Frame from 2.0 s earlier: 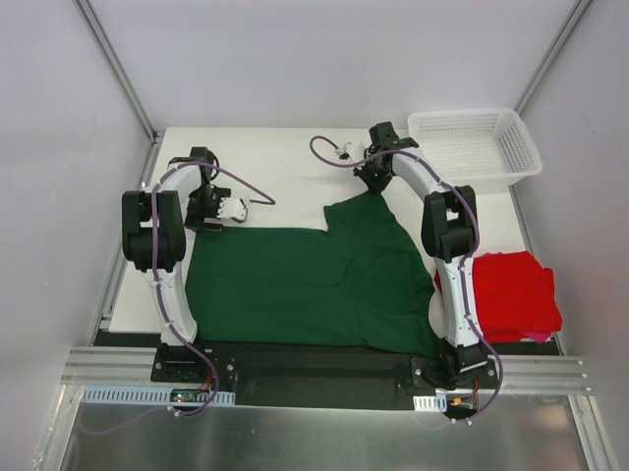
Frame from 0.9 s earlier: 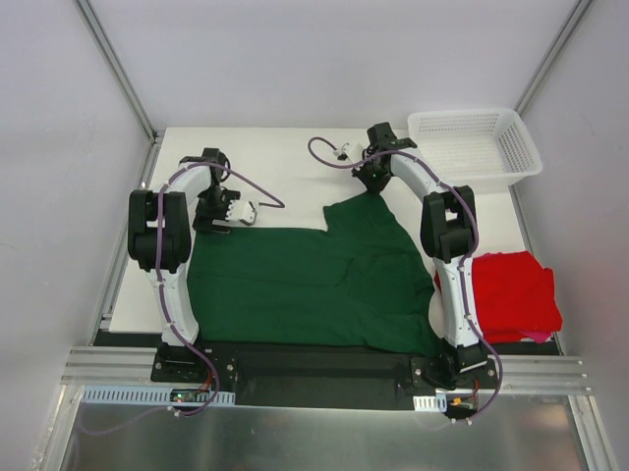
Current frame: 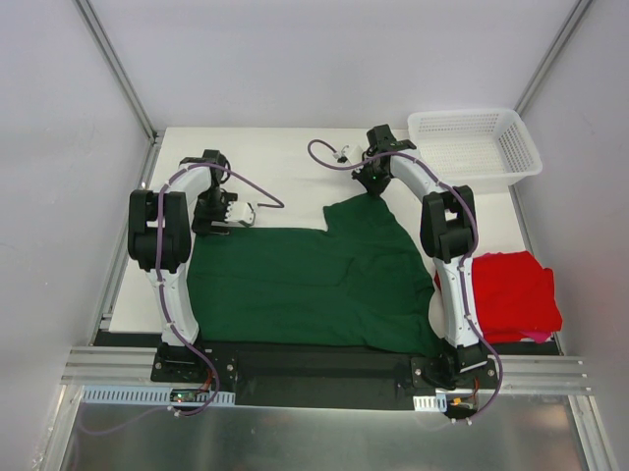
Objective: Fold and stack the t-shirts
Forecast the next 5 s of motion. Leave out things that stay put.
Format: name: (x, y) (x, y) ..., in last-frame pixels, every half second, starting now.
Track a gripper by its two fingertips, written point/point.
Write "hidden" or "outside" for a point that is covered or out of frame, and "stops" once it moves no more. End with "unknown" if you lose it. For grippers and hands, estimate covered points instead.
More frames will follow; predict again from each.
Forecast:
dark green t-shirt: (317, 282) (317, 282) (317, 282) (317, 280) (317, 280) (316, 275) (316, 270) (315, 265) (314, 256) (313, 248) (313, 241)
robot's left gripper: (209, 214)/(202, 236) (206, 214)/(200, 235) (203, 221)/(201, 230) (201, 226)/(201, 226) (200, 226)/(200, 226) (199, 221)/(198, 221) (197, 217)/(196, 217) (197, 214)/(197, 215) (197, 199)/(197, 200) (197, 200)/(197, 201) (198, 194)/(198, 194)
robot's right gripper: (371, 195)/(371, 195) (371, 195)/(371, 195) (371, 195)/(371, 195) (371, 195)/(371, 195) (373, 189)/(373, 189) (377, 180)/(377, 180) (380, 176)/(380, 176) (379, 163)/(379, 163) (375, 156)/(375, 156) (374, 150)/(374, 150) (373, 142)/(373, 142)

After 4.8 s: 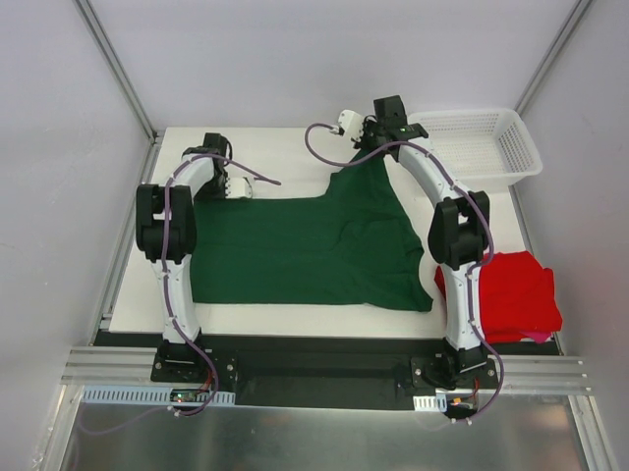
dark green t-shirt: (313, 244) (313, 238) (313, 235) (313, 229) (313, 230) (313, 232) (312, 234) (311, 237) (311, 242) (310, 245) (309, 249)
robot's left gripper: (197, 197)/(197, 198) (198, 190)/(198, 191) (198, 185)/(198, 186) (195, 183)/(195, 184) (202, 182)/(202, 183) (204, 185)/(204, 186) (199, 196)/(199, 197) (199, 203)/(199, 204) (195, 207)/(195, 208) (190, 213)/(191, 214) (188, 218)/(188, 219)
robot's right gripper: (372, 144)/(372, 144) (373, 140)/(373, 140) (373, 138)/(373, 138) (374, 126)/(374, 126) (379, 143)/(379, 143) (381, 146)/(381, 146) (384, 162)/(384, 162) (389, 166)/(389, 166) (393, 183)/(393, 183) (396, 195)/(396, 195) (397, 212)/(397, 212)

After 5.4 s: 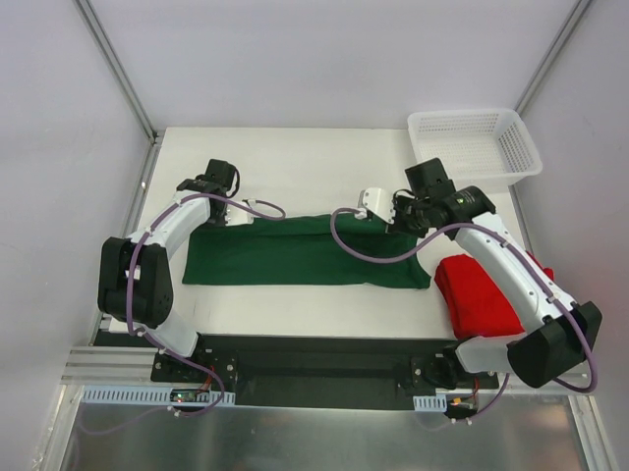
robot's left gripper: (188, 219)/(188, 220) (185, 203)/(188, 237) (187, 194)/(191, 228) (181, 177)/(192, 210) (177, 176)/(191, 210) (177, 174)/(191, 208) (178, 172)/(192, 206) (178, 171)/(192, 205) (179, 169)/(193, 202) (179, 169)/(193, 202) (197, 176)/(210, 209)
robot's right gripper: (400, 225)/(400, 225) (396, 246)/(403, 210) (381, 233)/(392, 200) (357, 226)/(362, 213) (358, 230)/(362, 216) (361, 236)/(364, 222) (360, 235)/(360, 235) (349, 251)/(349, 251) (343, 276)/(343, 276) (339, 284)/(343, 263) (367, 237)/(378, 214)

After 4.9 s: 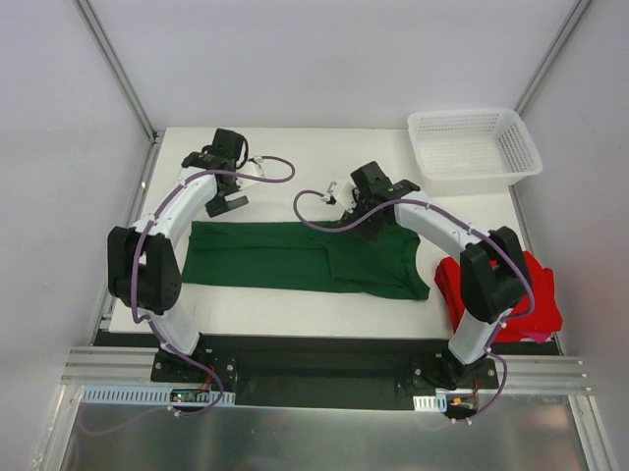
robot's left gripper: (195, 174)/(208, 207) (216, 198)/(230, 227) (218, 207)/(232, 235) (221, 204)/(234, 232) (221, 200)/(234, 228) (220, 208)/(233, 235) (223, 212)/(235, 241) (218, 222)/(229, 251) (208, 228)/(222, 258) (156, 233)/(180, 258) (140, 219)/(167, 242)
robot's right gripper: (365, 237)/(376, 214) (377, 234)/(388, 212) (376, 233)/(387, 210) (376, 233)/(387, 210) (376, 235)/(388, 211) (377, 236)/(389, 212) (375, 233)/(389, 206) (373, 234)/(388, 207) (346, 243)/(357, 217) (321, 259)/(323, 234) (319, 265)/(320, 240)

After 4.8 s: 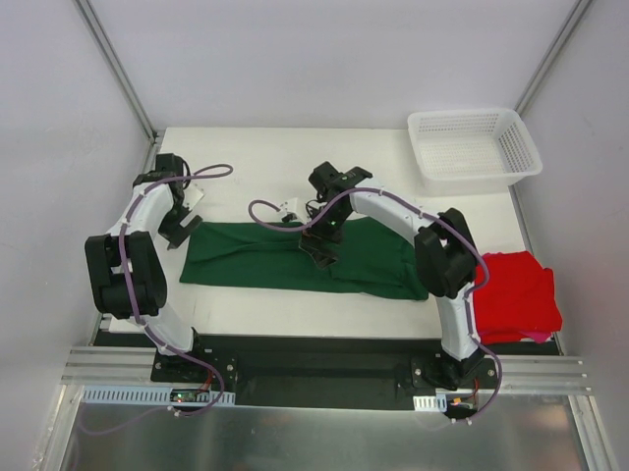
robot's left gripper: (140, 224)/(167, 247) (140, 219)/(167, 242) (140, 218)/(167, 240) (151, 200)/(177, 224) (181, 200)/(202, 226) (212, 189)/(229, 215) (211, 200)/(227, 226) (214, 198)/(229, 224) (217, 190)/(231, 217) (216, 194)/(230, 222) (217, 203)/(231, 230)
robot's right gripper: (320, 268)/(321, 243) (317, 271)/(318, 246) (315, 281)/(315, 256) (319, 280)/(318, 256) (366, 246)/(376, 220) (378, 239)/(390, 213) (382, 240)/(394, 214) (384, 249)/(395, 223) stops

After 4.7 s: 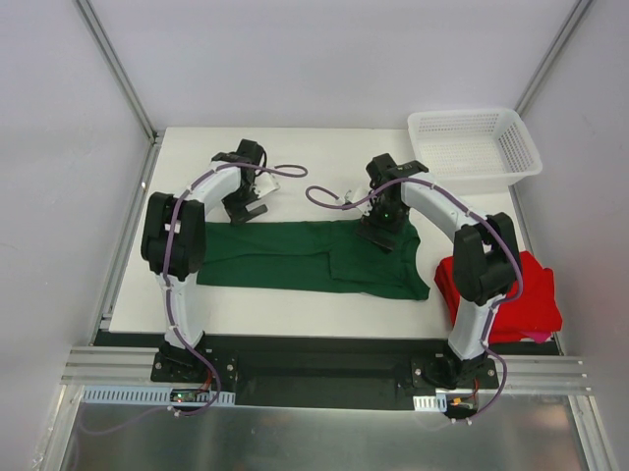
dark green t-shirt: (309, 257) (304, 255) (300, 252) (298, 252) (297, 253) (297, 254) (301, 251) (304, 246) stops
robot's left gripper: (216, 196)/(231, 224) (218, 206)/(232, 233) (214, 197)/(227, 224) (206, 197)/(220, 224) (203, 194)/(217, 222) (190, 176)/(206, 203) (186, 207)/(199, 238) (208, 223)/(220, 251) (213, 230)/(226, 257) (211, 235)/(224, 262) (201, 244)/(214, 272)
robot's right gripper: (386, 252)/(396, 225) (386, 251)/(396, 225) (388, 254)/(398, 228) (371, 260)/(376, 232) (362, 278)/(361, 252) (369, 282)/(367, 257) (372, 276)/(371, 250) (371, 269)/(373, 241) (383, 268)/(386, 242) (384, 258)/(395, 234) (391, 253)/(399, 227)

